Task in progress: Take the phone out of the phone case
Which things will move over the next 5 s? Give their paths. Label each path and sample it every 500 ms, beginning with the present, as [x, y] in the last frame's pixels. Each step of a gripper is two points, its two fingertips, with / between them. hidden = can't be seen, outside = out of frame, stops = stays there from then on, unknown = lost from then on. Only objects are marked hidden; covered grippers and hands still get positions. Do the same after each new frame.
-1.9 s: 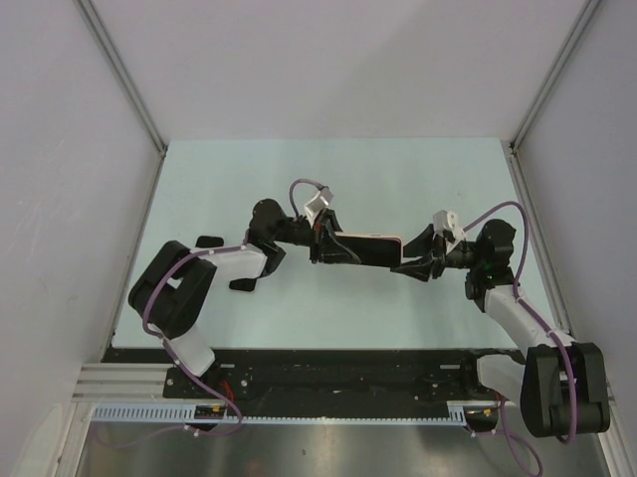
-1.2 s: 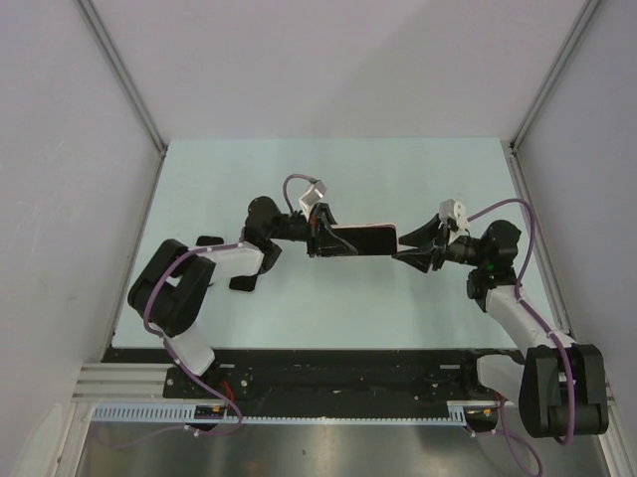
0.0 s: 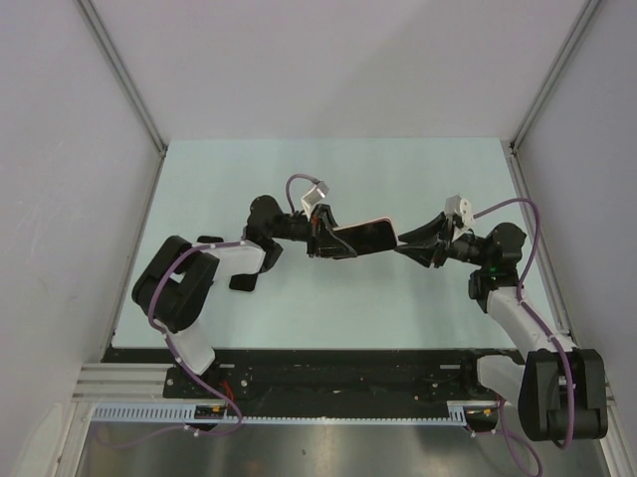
black-screened phone: [363, 238] [363, 245] [361, 252] [360, 254] [360, 252] [359, 252] [359, 253] [359, 254] stops
pale pink phone case: [363, 238] [363, 245] [361, 252] [360, 254] [360, 252] [359, 252] [359, 253] [359, 254] stops
robot's left gripper: [359, 252]/[358, 255] [358, 258]/[357, 261] [356, 267]/[355, 269] [355, 263]/[354, 265] [355, 262]/[354, 264] [354, 264]/[353, 266] [354, 265]/[354, 267] [355, 265]/[354, 267] stops
robot's right gripper: [395, 245]/[397, 236] [396, 253]/[397, 242] [401, 256]/[402, 243] [399, 244]/[400, 233] [393, 245]/[394, 237] [393, 247]/[394, 240] [393, 247]/[394, 240] [393, 248]/[393, 241] [391, 249]/[391, 242] [389, 253]/[390, 244] [386, 255]/[386, 246]

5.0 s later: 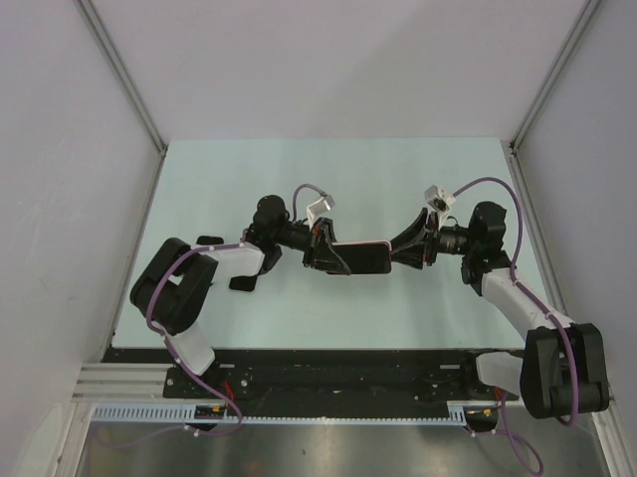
robot's left gripper: [353, 269]/[352, 271] [353, 269]/[352, 271] [353, 269]/[352, 271] [354, 269]/[353, 271] [353, 268]/[353, 270] [357, 256]/[351, 273] [350, 235]/[348, 260] [340, 224]/[348, 253] [352, 234]/[358, 270] [359, 242]/[363, 279] [363, 246]/[367, 282]
robot's right gripper: [384, 255]/[385, 246] [379, 260]/[379, 251] [375, 260]/[375, 254] [372, 260]/[372, 259] [372, 258]/[372, 258] [370, 261]/[370, 261] [370, 263]/[370, 263] [369, 258]/[369, 258] [367, 259]/[367, 259] [363, 264]/[363, 264] [363, 264]/[363, 264]

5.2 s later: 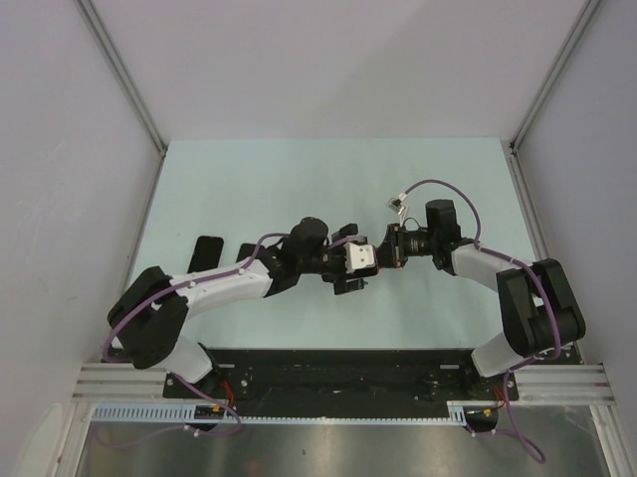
black-screened phone: [350, 263] [350, 263] [350, 263] [351, 262] [349, 260] [347, 259] [346, 259] [349, 259] [347, 258] [335, 256] [326, 259]
pale pink phone case: [351, 263] [351, 263] [351, 263] [352, 262] [351, 259] [350, 258] [350, 258] [365, 248] [366, 247] [372, 238] [374, 236]
robot's left gripper: [363, 246]/[368, 282] [363, 244]/[369, 280] [365, 249]/[370, 276] [366, 247]/[371, 274] [364, 243]/[371, 270] [363, 242]/[369, 268] [363, 243]/[368, 270] [366, 244]/[370, 272] [361, 242]/[367, 268] [341, 232]/[352, 254] [323, 242]/[339, 253]
robot's right gripper: [363, 264]/[363, 264] [363, 264]/[363, 264] [363, 264]/[363, 264] [365, 262]/[365, 262] [366, 258]/[366, 258] [365, 257]/[365, 257] [364, 257]/[364, 257] [377, 248]/[377, 248] [378, 246]/[378, 246] [384, 238]/[384, 238] [388, 235]/[388, 235]

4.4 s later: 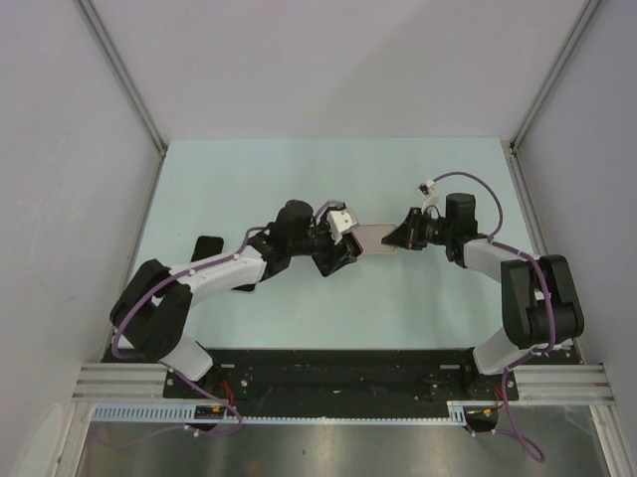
black-screened phone: [336, 255] [328, 258] [319, 261] [315, 269] [322, 271] [323, 270] [323, 270] [325, 271] stops
pale pink phone case: [371, 238] [374, 236] [376, 234] [376, 233] [377, 231] [379, 230] [380, 229] [380, 229] [380, 230] [377, 232] [361, 258]
robot's left gripper: [345, 235]/[355, 258] [323, 239]/[339, 252] [317, 244]/[336, 248] [312, 254]/[332, 255] [318, 253]/[340, 256] [315, 248]/[342, 251] [311, 249]/[335, 258] [313, 269]/[333, 281] [314, 279]/[332, 290] [309, 267]/[325, 282] [327, 240]/[331, 266]
robot's right gripper: [383, 240]/[383, 240] [388, 235]/[388, 235] [389, 235]/[389, 235] [390, 234]/[390, 234] [391, 232]/[391, 232] [392, 231]/[392, 231] [393, 230]/[393, 230] [393, 230]/[393, 230] [393, 231]/[393, 231] [391, 233]/[391, 233] [374, 257]/[374, 257]

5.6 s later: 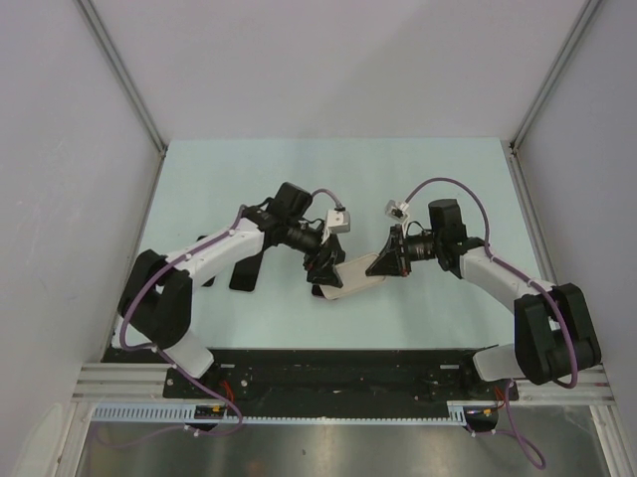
pale pink phone case: [352, 276] [350, 278] [350, 281] [332, 270] [304, 259] [289, 264] stops
robot's left gripper: [344, 258]/[343, 285] [347, 273]/[347, 284] [347, 279]/[347, 280] [333, 266]/[333, 267] [297, 255]/[298, 255] [284, 264]/[285, 264] [277, 267]/[285, 266] [276, 268]/[293, 265] [273, 266]/[298, 263] [262, 224]/[288, 228] [195, 214]/[228, 218]
robot's right gripper: [366, 271]/[366, 271] [365, 273]/[365, 273] [364, 276]/[364, 275] [367, 266]/[375, 250] [368, 258]/[379, 243] [368, 258]/[379, 243] [368, 258]/[379, 243] [367, 259]/[379, 243] [367, 259]/[379, 243] [377, 248]/[391, 232] [408, 238]/[431, 215]

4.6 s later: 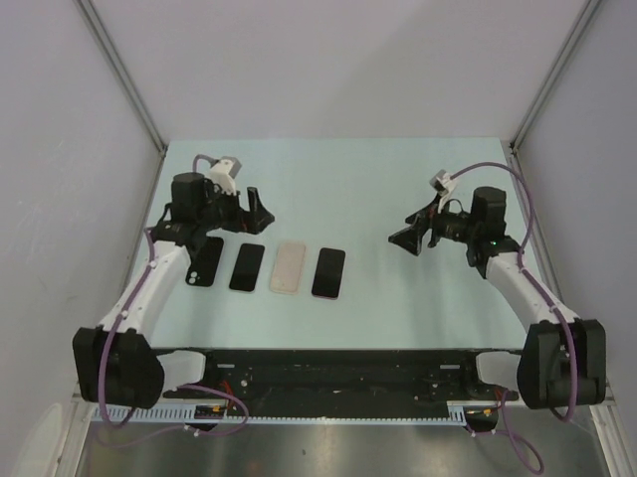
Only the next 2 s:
robot's left gripper: [245, 212]/[273, 217] [168, 218]/[202, 216] [122, 260]/[153, 246] [113, 268]/[146, 253] [111, 273]/[142, 257]
robot's right gripper: [389, 238]/[404, 220] [420, 235]/[450, 215] [470, 229]/[513, 225] [477, 243]/[520, 243] [478, 244]/[520, 243]

